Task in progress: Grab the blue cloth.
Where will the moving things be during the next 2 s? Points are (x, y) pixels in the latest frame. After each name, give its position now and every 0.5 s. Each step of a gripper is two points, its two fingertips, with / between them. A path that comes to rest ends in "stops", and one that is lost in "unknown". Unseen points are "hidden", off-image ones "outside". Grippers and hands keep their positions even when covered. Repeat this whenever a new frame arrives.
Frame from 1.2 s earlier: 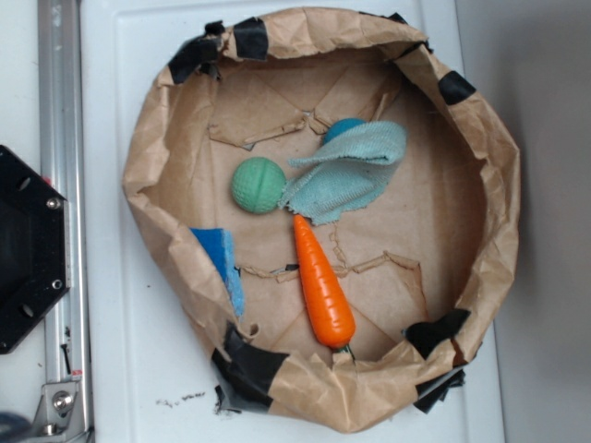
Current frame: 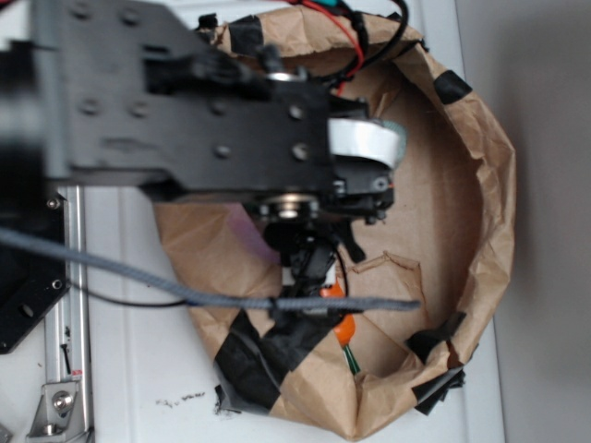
light blue cloth: (345, 172) hidden (345, 172) (340, 164) (331, 150)
green dimpled ball: hidden (259, 185) (259, 185) (253, 184) (243, 182)
black robot gripper: (292, 148)/(301, 247) (311, 120)/(319, 214) (329, 111)/(335, 202) (336, 127)/(341, 193) (340, 131)/(343, 157)

